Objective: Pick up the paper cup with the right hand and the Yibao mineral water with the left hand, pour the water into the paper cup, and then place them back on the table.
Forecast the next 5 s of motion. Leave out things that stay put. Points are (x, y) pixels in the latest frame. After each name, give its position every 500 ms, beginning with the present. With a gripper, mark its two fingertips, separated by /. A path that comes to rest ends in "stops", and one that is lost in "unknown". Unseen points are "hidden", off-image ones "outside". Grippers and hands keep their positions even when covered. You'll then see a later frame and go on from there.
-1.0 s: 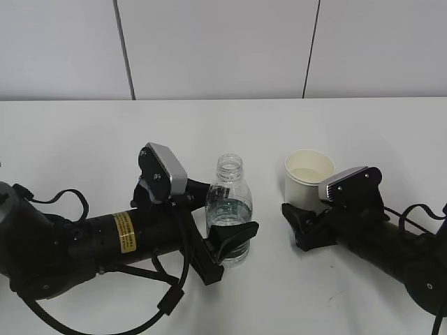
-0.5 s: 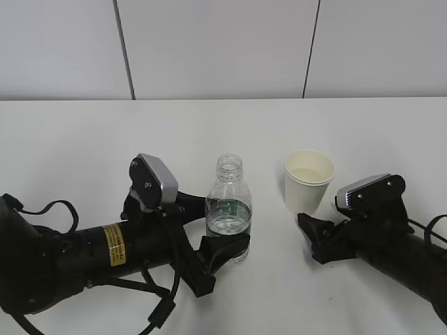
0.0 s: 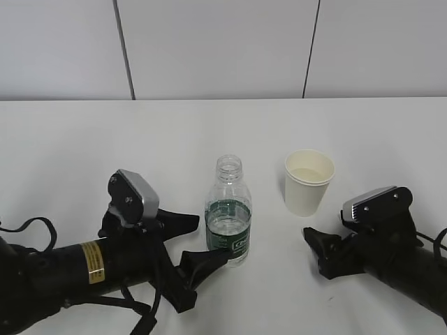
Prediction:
robot's left gripper: (203, 228)/(223, 252) (174, 210)/(194, 228) (124, 196)/(148, 208) (72, 195)/(100, 201) (62, 188)/(90, 191) (67, 177)/(94, 179) (54, 153)/(82, 156) (28, 160)/(59, 163) (32, 154)/(63, 155) outside/(21, 200) outside
robot's right gripper: (308, 234)/(340, 220) (313, 231)/(346, 218) (337, 222)/(373, 215) (367, 198)/(406, 196) (366, 169)/(402, 167) (360, 172)/(394, 169) (367, 151)/(403, 150) (384, 154)/(423, 153) (392, 157)/(432, 155) (429, 165)/outside outside

